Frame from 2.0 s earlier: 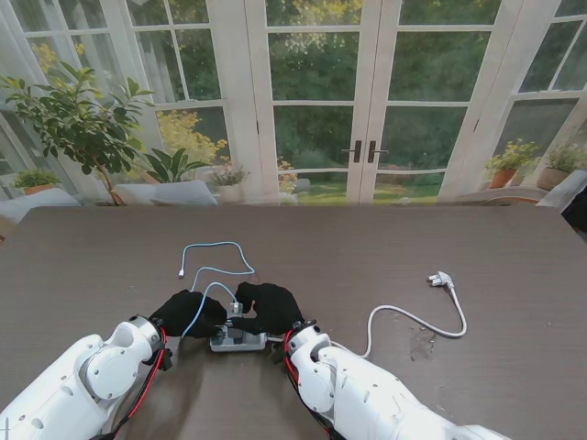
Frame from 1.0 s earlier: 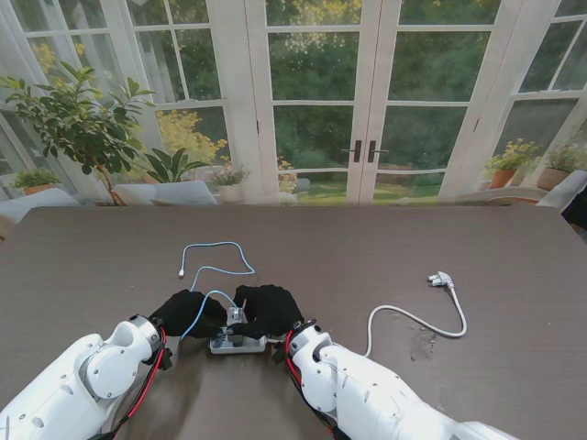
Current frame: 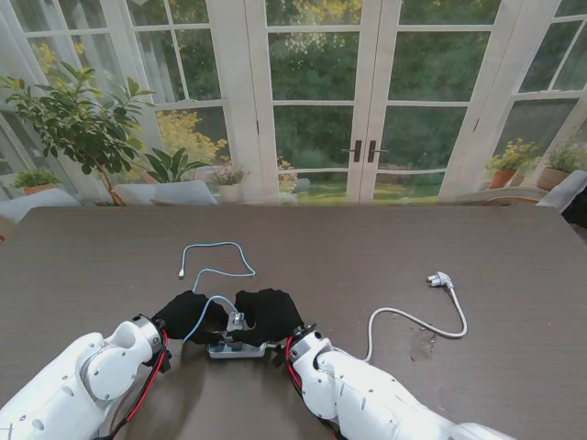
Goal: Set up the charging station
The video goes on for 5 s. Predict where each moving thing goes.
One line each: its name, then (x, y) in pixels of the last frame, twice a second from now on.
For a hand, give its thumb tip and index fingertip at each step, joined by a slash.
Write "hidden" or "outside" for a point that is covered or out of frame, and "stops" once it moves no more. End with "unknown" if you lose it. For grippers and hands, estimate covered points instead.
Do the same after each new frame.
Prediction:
left hand: (221, 340)/(227, 324) (227, 338)/(230, 316) stops
right hand: (227, 337)/(238, 315) (230, 339)/(240, 316) (231, 341)/(241, 317) (229, 344)/(238, 318) (228, 345)/(237, 316) (233, 341)/(237, 304) (250, 327)/(247, 303) (272, 321)/(261, 312) (274, 341)/(260, 330) (273, 344)/(260, 335) (275, 347)/(257, 335)

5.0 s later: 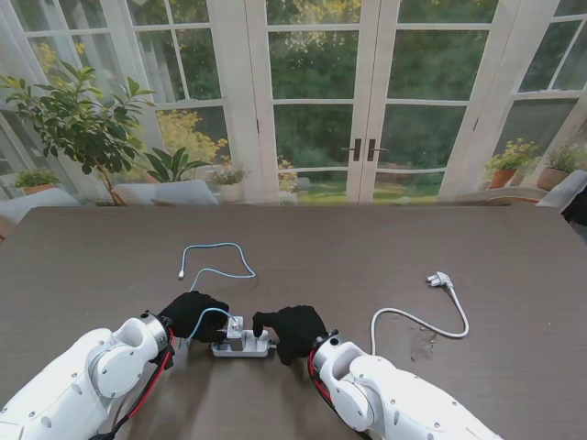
left hand: (226, 336)/(228, 313) (226, 336)/(228, 313) (226, 336)/(228, 313) (225, 337)/(227, 315) (225, 337)/(227, 315) (225, 337)/(226, 315) (224, 337)/(225, 315) (223, 337)/(225, 314) (217, 337)/(221, 312) (213, 319)/(216, 298) (208, 290)/(206, 267)
right hand: (275, 347)/(257, 335) (273, 351)/(253, 340) (272, 352)/(251, 342) (272, 352)/(251, 342) (271, 352)/(250, 342) (272, 352)/(250, 342) (270, 348)/(249, 338) (265, 344)/(258, 324) (257, 329)/(262, 308) (260, 314)/(268, 299) (276, 295)/(282, 277)

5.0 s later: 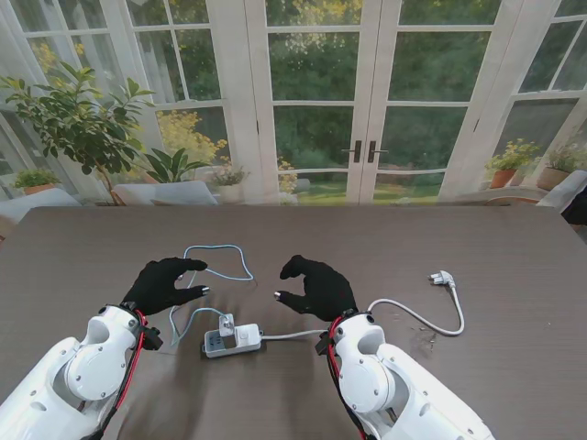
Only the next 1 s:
right hand: (276, 295)/(282, 277) (303, 285)/(306, 268) (313, 288)/(316, 271)

